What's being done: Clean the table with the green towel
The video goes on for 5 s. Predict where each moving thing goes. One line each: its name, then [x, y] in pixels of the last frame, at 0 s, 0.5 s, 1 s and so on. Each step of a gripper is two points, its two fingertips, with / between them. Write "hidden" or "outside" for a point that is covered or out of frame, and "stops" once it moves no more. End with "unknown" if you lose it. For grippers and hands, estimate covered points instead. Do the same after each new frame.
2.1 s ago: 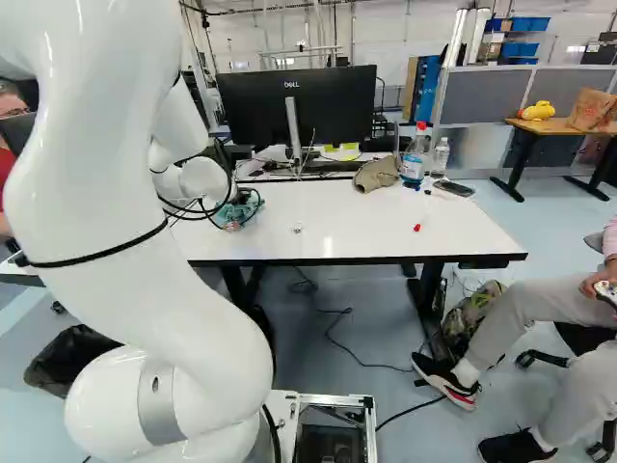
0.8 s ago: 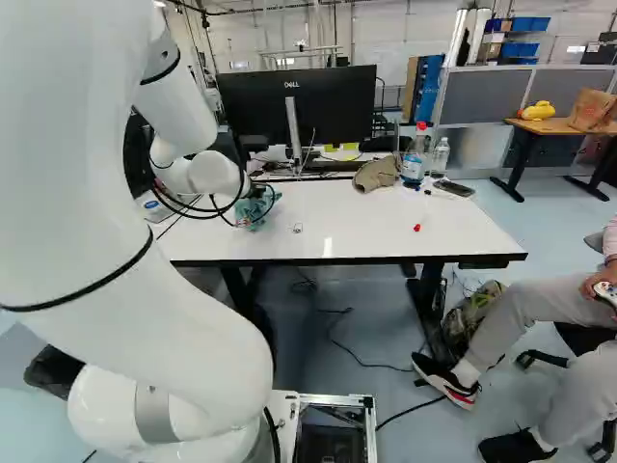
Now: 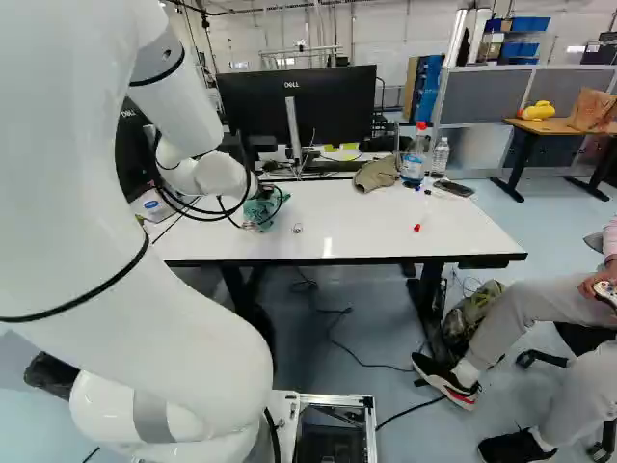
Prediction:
green towel: [263, 209] [272, 209] [282, 210] [291, 213] [292, 217] [292, 222] [291, 227] [290, 231] stops
robot's right gripper: [269, 196]/[271, 196] [275, 192]/[277, 192] [289, 194]/[291, 195] [298, 196]/[300, 196] [298, 203]/[300, 203] [297, 210]/[299, 211] [296, 219]/[298, 219] [295, 227]/[297, 227] [294, 232]/[296, 232] [294, 232]/[296, 233] [301, 232]/[303, 232]

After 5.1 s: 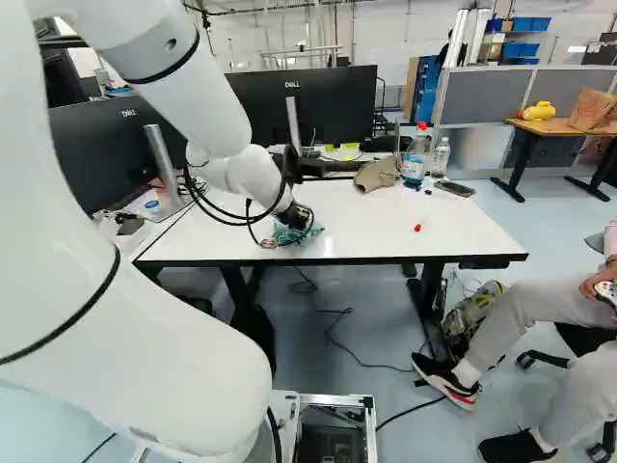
green towel: [295, 231] [308, 226] [308, 221] [306, 218] [297, 222] [295, 224] [298, 224] [300, 224] [302, 219] [305, 214] [300, 214]
robot's right gripper: [304, 232]/[306, 232] [316, 225]/[318, 226] [320, 217]/[322, 217] [311, 213]/[313, 213] [300, 217]/[302, 218] [296, 226]/[298, 226] [303, 229]/[305, 229] [314, 221]/[316, 222] [321, 213]/[323, 214] [316, 208]/[318, 208] [303, 210]/[305, 210]

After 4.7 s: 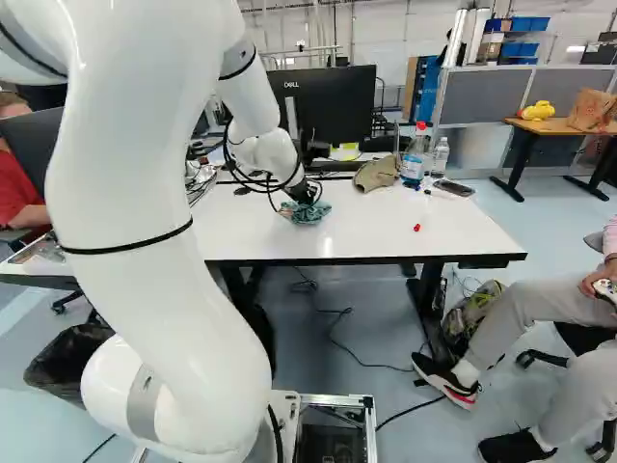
green towel: [306, 212] [296, 215] [285, 221] [278, 224] [269, 224] [255, 226] [249, 228] [252, 224] [262, 217] [274, 215] [283, 215]
robot's right gripper: [311, 208]/[313, 208] [298, 212]/[300, 212] [287, 218]/[289, 218] [282, 219]/[284, 219] [270, 213]/[272, 213] [255, 217]/[257, 217] [248, 220]/[250, 220] [252, 214]/[254, 214] [265, 200]/[267, 200] [280, 199]/[282, 199] [290, 199]/[292, 199]

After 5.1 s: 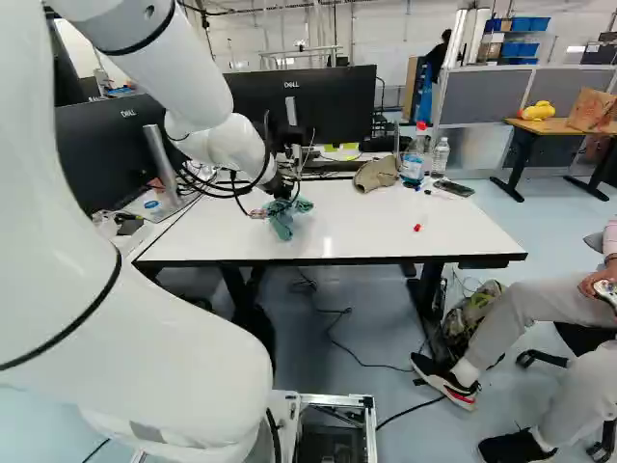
green towel: [284, 215] [286, 219] [287, 222] [289, 225] [293, 225] [297, 225] [300, 223] [297, 216] [288, 216] [278, 220] [275, 226]
robot's right gripper: [290, 200]/[292, 200] [291, 210]/[293, 210] [292, 219]/[294, 220] [293, 222]/[295, 223] [292, 225]/[294, 225] [302, 227]/[304, 227] [308, 219]/[310, 220] [305, 213]/[306, 213] [292, 212]/[294, 212] [282, 218]/[284, 218] [280, 226]/[282, 226]

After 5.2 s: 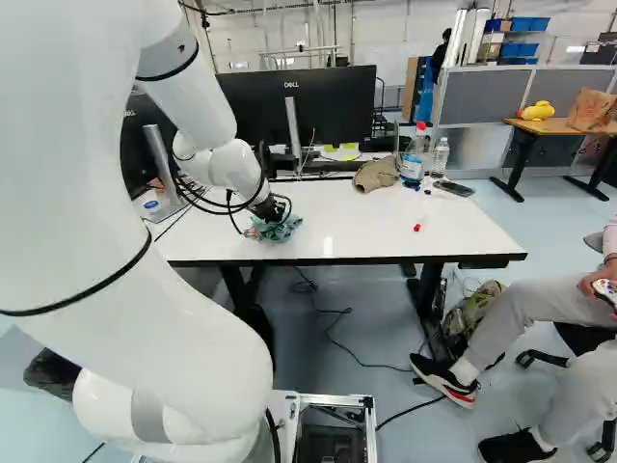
green towel: [275, 228] [274, 228] [260, 227] [247, 230] [240, 228] [234, 227] [226, 227] [217, 229] [215, 237] stops
robot's right gripper: [280, 227]/[282, 227] [277, 219]/[279, 220] [262, 215]/[264, 215] [246, 221]/[248, 221] [241, 223]/[244, 223] [240, 219]/[242, 219] [227, 211]/[229, 210] [219, 212]/[223, 212] [203, 212]/[237, 210] [204, 211]/[248, 209] [220, 210]/[263, 210]

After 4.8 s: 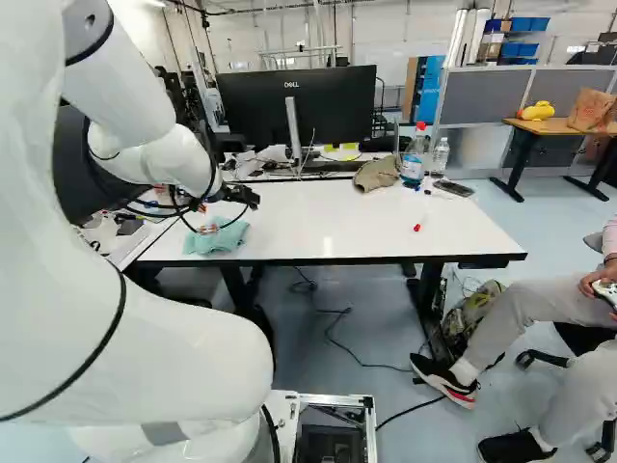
robot's right gripper: [213, 211]/[257, 210] [231, 208]/[273, 209] [247, 206]/[289, 210] [263, 205]/[304, 211] [280, 204]/[320, 212] [291, 203]/[332, 213] [291, 204]/[331, 213] [290, 206]/[330, 214] [286, 209]/[327, 216] [280, 214]/[321, 218] [272, 218]/[314, 220]

